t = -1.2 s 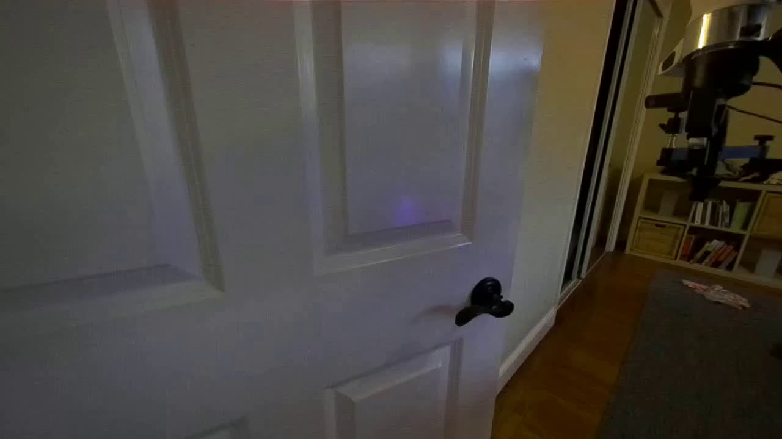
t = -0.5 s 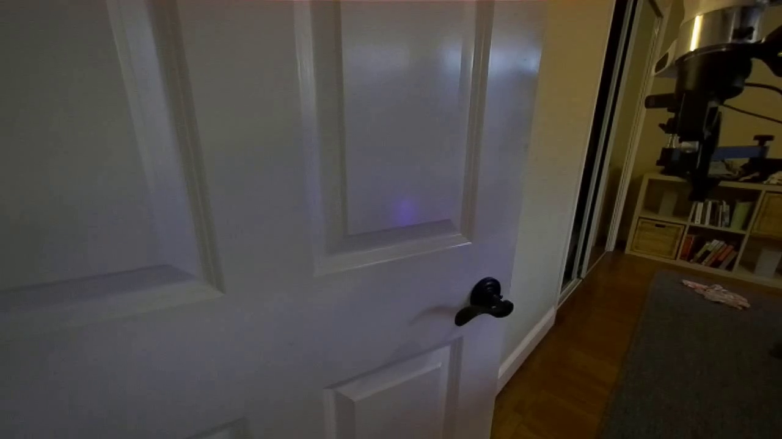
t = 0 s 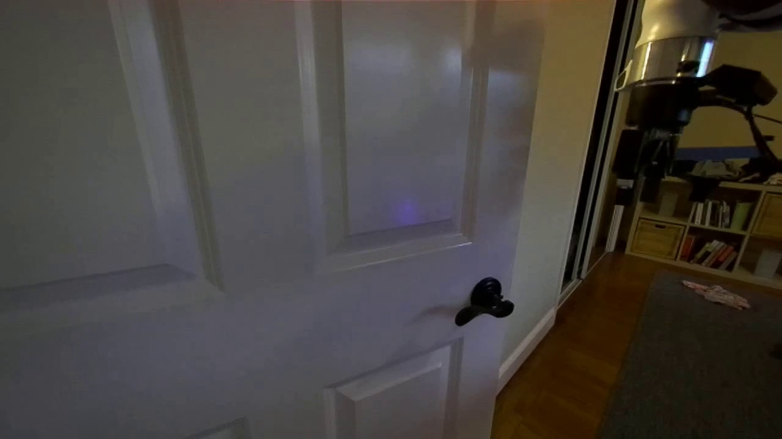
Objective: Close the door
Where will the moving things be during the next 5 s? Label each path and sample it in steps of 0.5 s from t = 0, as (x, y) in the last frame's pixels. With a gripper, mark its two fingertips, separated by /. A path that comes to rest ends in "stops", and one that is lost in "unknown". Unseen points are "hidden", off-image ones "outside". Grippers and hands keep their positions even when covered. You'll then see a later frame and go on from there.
white panelled door: (259, 216) (259, 216) (259, 216) (259, 216) (253, 216) (244, 216) (236, 216) (227, 216) (218, 217) (210, 217) (208, 217)
black robot gripper: (622, 204)/(649, 200) (567, 189)/(603, 186) (539, 176)/(566, 176) (512, 162)/(530, 167) (496, 157)/(508, 161) (481, 153)/(490, 156) (465, 149)/(471, 152) (445, 144)/(450, 147) (425, 139)/(430, 142) (412, 136)/(416, 138) (413, 142)/(418, 144)

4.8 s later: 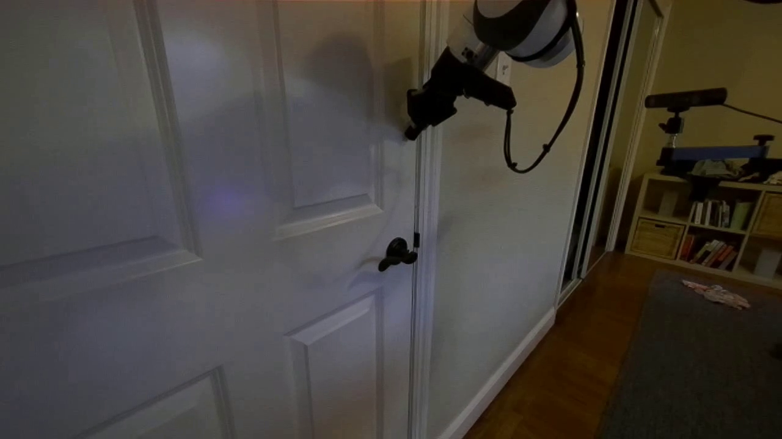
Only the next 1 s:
black robot gripper: (408, 135)/(413, 138) (420, 151)/(426, 154) (487, 174)/(497, 174)

